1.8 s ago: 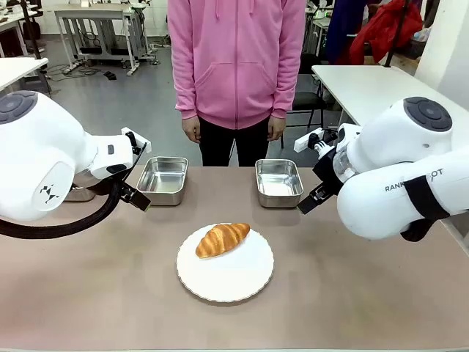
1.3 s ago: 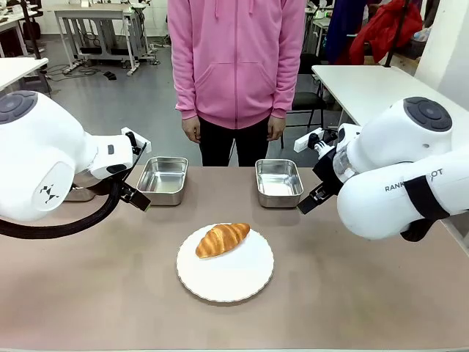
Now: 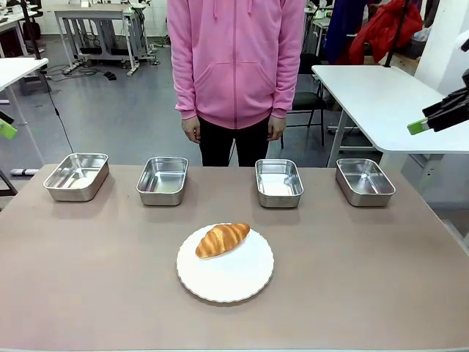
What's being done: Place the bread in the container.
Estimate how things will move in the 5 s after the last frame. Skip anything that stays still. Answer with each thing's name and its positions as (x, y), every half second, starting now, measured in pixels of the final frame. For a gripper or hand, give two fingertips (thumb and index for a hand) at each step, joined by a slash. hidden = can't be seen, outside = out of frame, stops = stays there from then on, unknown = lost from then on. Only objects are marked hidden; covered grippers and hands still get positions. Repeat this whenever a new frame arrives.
robot's left gripper: (18, 138)/(16, 125) (21, 138)/(18, 125) outside outside outside stops
robot's right gripper: (424, 114)/(410, 128) (425, 116)/(411, 131) (452, 92)/(441, 103) (463, 86)/(454, 95) (464, 87)/(457, 96) stops

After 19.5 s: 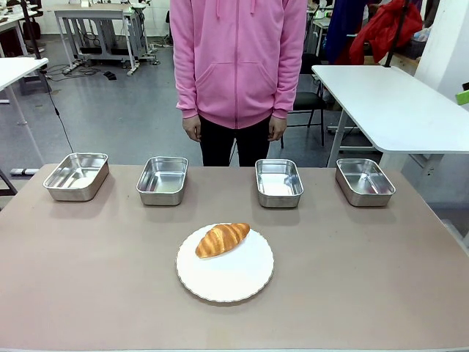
hand on the left: (199, 137)/(199, 142) (199, 137)/(200, 142) (200, 137)/(200, 142) (203, 137)/(204, 141) (209, 135)/(210, 139) (216, 134)/(217, 138) (210, 135)/(211, 139) (195, 137)/(196, 142) stops
hand on the right: (270, 136)/(269, 140) (273, 139)/(273, 144) (275, 141)/(278, 149) (276, 144)/(280, 152) (274, 146)/(278, 155) (273, 148)/(276, 159) (270, 149)/(275, 160) (267, 150)/(274, 159) (267, 147)/(274, 159) stops
robot's right gripper: (466, 88)/(459, 98) (466, 88)/(459, 98) (466, 88)/(459, 98) (466, 88)/(459, 98) (466, 88)/(459, 98) (466, 88)/(459, 98) (417, 94)/(414, 107) (320, 155)/(327, 176) (280, 197)/(293, 222) (282, 195)/(295, 221) (274, 185)/(288, 207)

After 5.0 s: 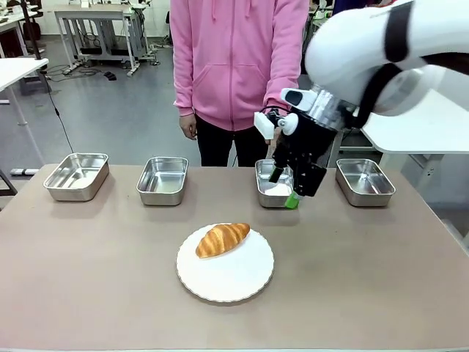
robot's right gripper: (274, 185)/(288, 207) (236, 189)/(251, 208) (225, 195)/(240, 215) (218, 199)/(234, 219) (213, 214)/(230, 236) (212, 222)/(231, 244) (212, 228)/(230, 251) (211, 232)/(230, 254) (212, 236)/(229, 257) (215, 244)/(224, 255) (214, 241)/(225, 255)

